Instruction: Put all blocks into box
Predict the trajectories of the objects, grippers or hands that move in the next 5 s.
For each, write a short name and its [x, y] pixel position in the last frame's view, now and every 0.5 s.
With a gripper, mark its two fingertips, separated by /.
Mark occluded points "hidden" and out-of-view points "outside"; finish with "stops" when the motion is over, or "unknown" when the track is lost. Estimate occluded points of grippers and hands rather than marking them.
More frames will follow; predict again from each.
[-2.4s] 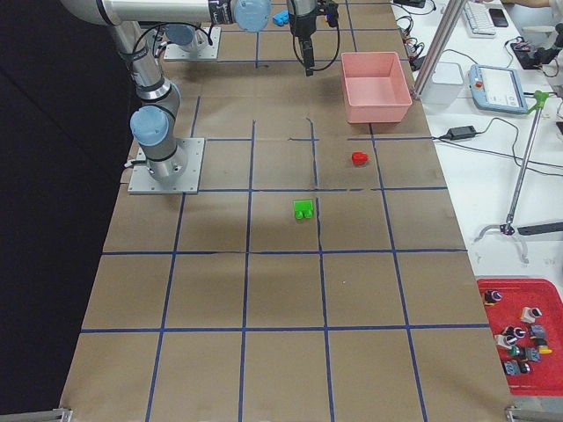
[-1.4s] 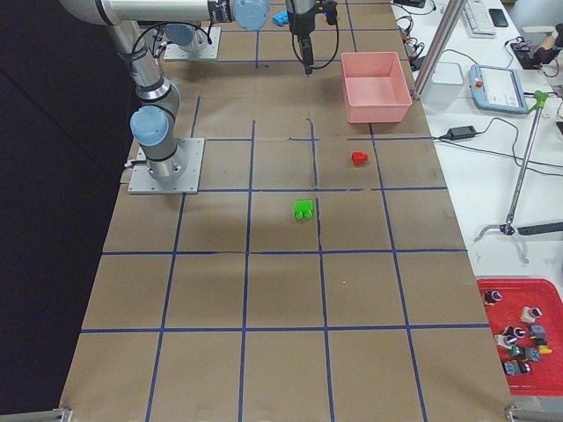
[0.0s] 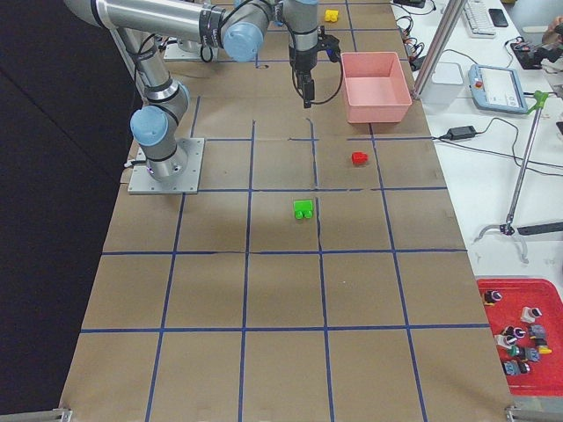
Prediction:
green block: [304, 209] [304, 209] [304, 209] [304, 209] [304, 209] [304, 209] [304, 209] [304, 208] [307, 200] [311, 192] [320, 171]
robot's left gripper: outside outside outside outside/[287, 6] [281, 10]/[290, 16] [281, 13]/[291, 19] [281, 15]/[290, 21] [281, 17]/[290, 22] [283, 18]/[289, 22] [287, 10]/[293, 15] outside
robot's right gripper: [301, 95]/[308, 113] [299, 124]/[306, 144] [287, 151]/[290, 174] [284, 170]/[286, 192] [293, 186]/[295, 208] [299, 197]/[301, 218] [301, 200]/[302, 221] [300, 201]/[302, 222] [302, 203]/[304, 218] [306, 200]/[308, 215] [322, 161]/[327, 174]

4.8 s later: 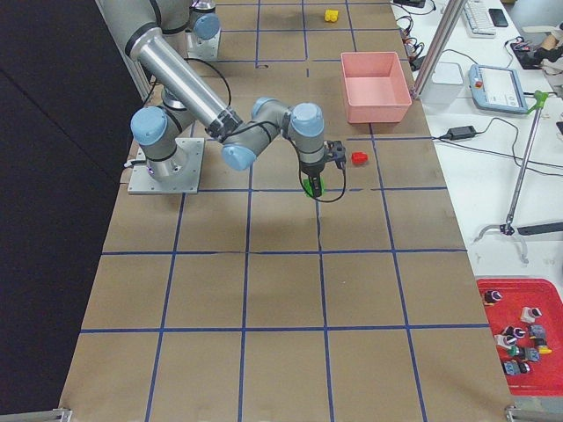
green block: [313, 186] [333, 141] [353, 96] [367, 66] [361, 82] [358, 84] [357, 84] hidden hidden [357, 84] hidden
red block: [359, 158] [359, 158] [359, 158] [359, 158] [359, 158] [359, 158] [359, 158] [359, 158] [359, 158] [359, 158] [364, 139]
blue block: hidden hidden hidden hidden hidden hidden hidden [370, 82] [375, 85] [382, 89] [382, 89]
robot's left gripper: outside outside outside outside outside/[348, 3] [364, 15]/[367, 22] [369, 46]/[372, 54] [371, 60]/[374, 70] [373, 35]/[379, 47] outside/[367, 1] outside
robot's right gripper: [314, 180]/[317, 194] [337, 110]/[346, 122] [355, 64]/[367, 72] [367, 58]/[379, 65] [367, 56]/[385, 66] [370, 75]/[386, 89] [371, 111]/[382, 126] [364, 137]/[370, 153] [357, 147]/[362, 163] [356, 153]/[360, 167] [357, 157]/[359, 163]

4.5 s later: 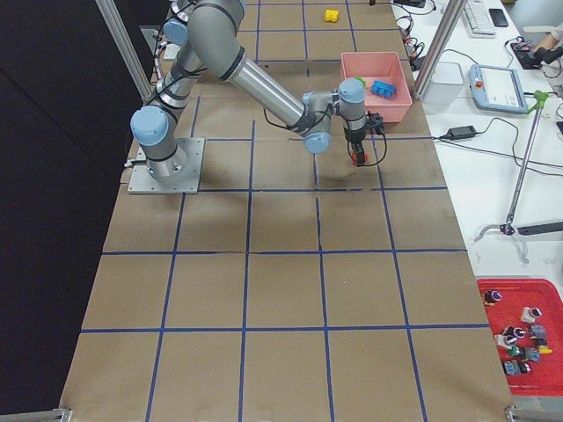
red block: [359, 158] [364, 140] [369, 122] [375, 98] [380, 74] [378, 70] [370, 86] [361, 102] stops
yellow block: [332, 16] [332, 16] [332, 16] hidden hidden hidden hidden hidden hidden hidden [355, 1]
robot's left gripper: outside/[367, 2] outside outside outside [333, 7]/[330, 15] [331, 14]/[328, 22] [334, 17]/[331, 24] [335, 17]/[333, 23] [339, 4]/[338, 10] outside [356, 3]/[360, 9]
robot's right gripper: [355, 152]/[360, 167] [357, 157]/[359, 164] [364, 129]/[367, 135] [376, 70]/[381, 75] [381, 63]/[387, 66] [379, 62]/[389, 69] [376, 57]/[390, 66] [358, 43]/[372, 54] [317, 36]/[326, 50] [288, 58]/[289, 75] [290, 62]/[290, 78]

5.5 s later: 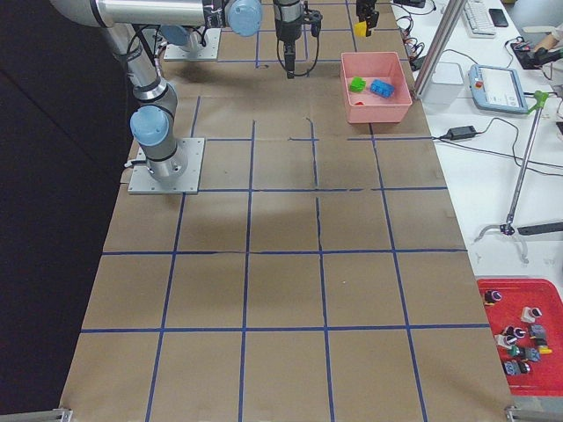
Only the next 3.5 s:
yellow block: [362, 29] [364, 52] [367, 75] stops
robot's left gripper: [364, 40]/[370, 46] [366, 60]/[374, 67] [364, 46]/[374, 56] [342, 5]/[346, 17] outside outside stops

